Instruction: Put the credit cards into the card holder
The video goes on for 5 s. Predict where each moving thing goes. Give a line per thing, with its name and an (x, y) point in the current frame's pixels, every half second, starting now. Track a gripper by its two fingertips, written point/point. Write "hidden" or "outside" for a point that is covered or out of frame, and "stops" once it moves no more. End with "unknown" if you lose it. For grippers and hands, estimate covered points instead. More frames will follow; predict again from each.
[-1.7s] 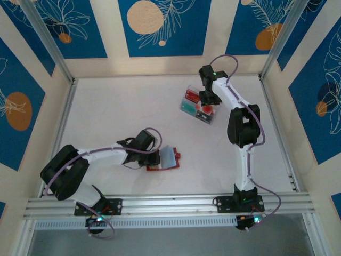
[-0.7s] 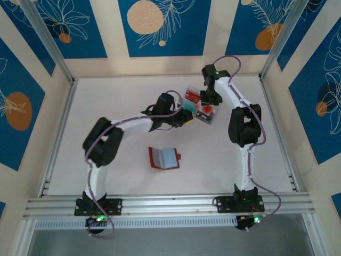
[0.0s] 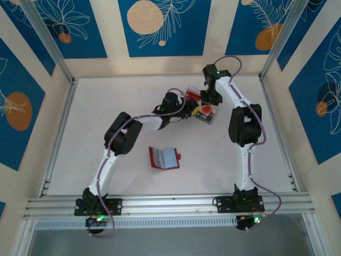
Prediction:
clear acrylic stand with cards: (200, 105) (200, 105) (200, 105) (201, 105) (201, 105) (201, 105) (200, 105) (192, 110) (183, 115) stops
white credit card with red circles: (205, 108) (205, 108) (204, 108) (203, 109) (202, 109) (198, 110) (193, 113) (189, 117) (186, 122) stops
robot's left gripper: (199, 107)/(200, 105) (196, 112)/(198, 108) (198, 108)/(199, 106) (199, 107)/(199, 107) (198, 107)/(198, 107) (192, 110)/(192, 110) (186, 112)/(186, 112) (183, 117)/(183, 117) (180, 120)/(180, 120) stops
robot's right gripper: (206, 106)/(211, 106) (206, 106)/(211, 106) (206, 106)/(211, 106) (205, 106)/(211, 106) (204, 105)/(212, 106) (220, 91)/(228, 95) (218, 95)/(224, 101) (203, 107)/(208, 112) (203, 108)/(210, 113) (186, 116)/(192, 120) (185, 121)/(188, 124)

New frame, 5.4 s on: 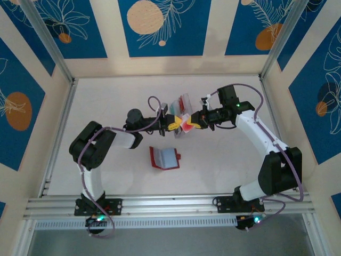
white credit card with red circles: (186, 124) (187, 124) (187, 124) (190, 121) (190, 118) (190, 116) stops
robot's left gripper: (181, 121)/(181, 121) (176, 125)/(176, 121) (162, 141)/(164, 139) (160, 158)/(163, 158) (156, 164)/(159, 164) (157, 164)/(159, 164) (157, 163)/(159, 163) (157, 163)/(159, 163) (157, 162)/(159, 162) (156, 158)/(158, 158) (157, 157)/(158, 157)
robot's right gripper: (188, 123)/(188, 123) (190, 124)/(190, 124) (188, 127)/(188, 127) (192, 119)/(192, 119) (192, 115)/(192, 115) (192, 114)/(192, 114) (190, 115)/(195, 115) (192, 114)/(196, 115) (192, 110)/(195, 111) (190, 114)/(193, 115) (191, 113)/(192, 114)

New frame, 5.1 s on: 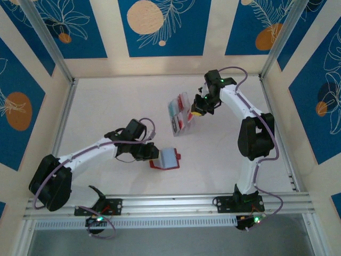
robot's left gripper: (157, 157)/(158, 157) (157, 151)/(158, 151) (173, 127)/(173, 127) (189, 113)/(189, 113) (191, 112)/(191, 112) (192, 112)/(192, 112) (193, 114)/(193, 114) stops

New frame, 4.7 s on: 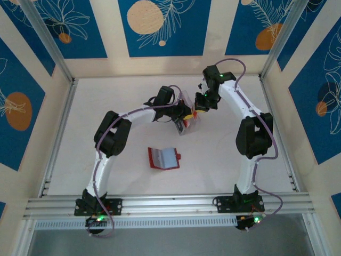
white credit card with red circles: (194, 112) (194, 112) (194, 112) (194, 112) (194, 112) (194, 113) (194, 113) (194, 112) (192, 114) (180, 131) (168, 146)
robot's left gripper: (194, 116)/(194, 116) (194, 116)/(194, 116) (194, 116)/(194, 116) (194, 115)/(194, 115) (194, 115)/(194, 115) (194, 115)/(194, 115) (194, 115)/(194, 115) (192, 113)/(192, 113) (183, 114)/(183, 114) (162, 154)/(162, 154) (152, 165)/(152, 165)
robot's right gripper: (198, 111)/(198, 111) (197, 110)/(199, 110) (197, 110)/(198, 110) (197, 107)/(202, 109) (192, 106)/(196, 107) (194, 109)/(198, 110) (194, 111)/(197, 112) (195, 110)/(196, 110) (194, 108)/(194, 108) (187, 133)/(187, 133) (171, 144)/(171, 144)

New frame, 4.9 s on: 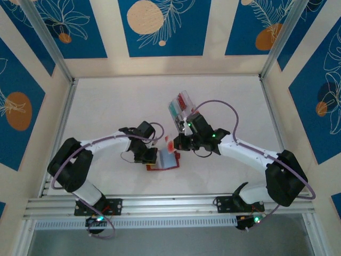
white credit card with red circles: (170, 145) (159, 152) (160, 156) (160, 157) (161, 160) (161, 162) (160, 162) (159, 161) (158, 160) (156, 162) (152, 162)
robot's right gripper: (174, 145)/(174, 145) (163, 152)/(163, 152) (164, 156)/(164, 156) (164, 158)/(164, 158) (166, 161)/(166, 161) (167, 165)/(167, 165) (166, 163)/(166, 163) (166, 161)/(166, 161) (165, 160)/(165, 160) (160, 163)/(161, 163) (158, 163)/(158, 163)

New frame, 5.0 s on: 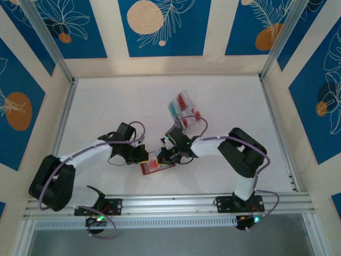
robot's left gripper: (148, 160)/(148, 160) (142, 167)/(142, 167) stops
robot's right gripper: (158, 163)/(158, 163) (158, 163)/(158, 163) (156, 163)/(156, 163) (153, 165)/(155, 165) (153, 166)/(160, 165) (163, 159)/(167, 158) (163, 155)/(166, 153) (164, 157)/(165, 156) (163, 156)/(166, 154) (163, 151)/(167, 150) (163, 155)/(167, 152)

